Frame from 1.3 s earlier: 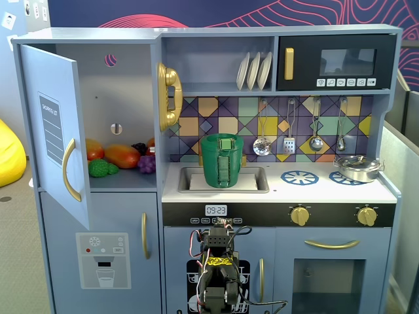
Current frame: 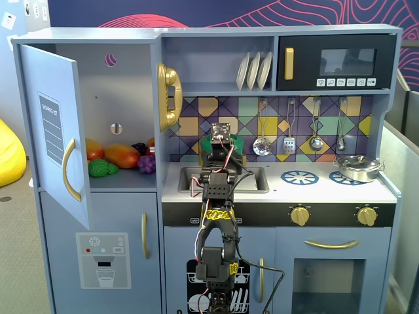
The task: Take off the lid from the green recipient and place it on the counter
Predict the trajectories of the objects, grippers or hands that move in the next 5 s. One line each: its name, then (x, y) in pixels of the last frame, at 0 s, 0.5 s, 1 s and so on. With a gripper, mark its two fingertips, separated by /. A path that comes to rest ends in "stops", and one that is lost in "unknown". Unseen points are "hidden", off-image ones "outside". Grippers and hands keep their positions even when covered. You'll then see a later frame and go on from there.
green round lid: (222, 142) (222, 142) (222, 142) (222, 142) (223, 142) (229, 134) (247, 128) (293, 149) (299, 170) (301, 178) (301, 179)
robot gripper: (217, 151)/(227, 151) (219, 143)/(235, 143) (219, 142)/(236, 142) (220, 142)/(234, 142) (220, 141)/(233, 141) (225, 133)/(237, 134) (242, 126)/(254, 128) (285, 146)/(296, 149) (290, 167)/(301, 170) (291, 176)/(305, 180) (284, 162)/(299, 166)

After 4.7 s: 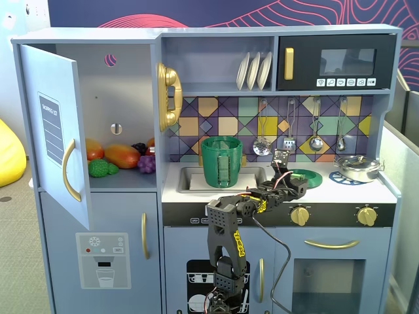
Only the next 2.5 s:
robot gripper: (291, 177)/(307, 181) (280, 152)/(294, 156) (223, 186)/(233, 187) (221, 232)/(227, 232) (221, 241)/(226, 241) (219, 241)/(225, 241)

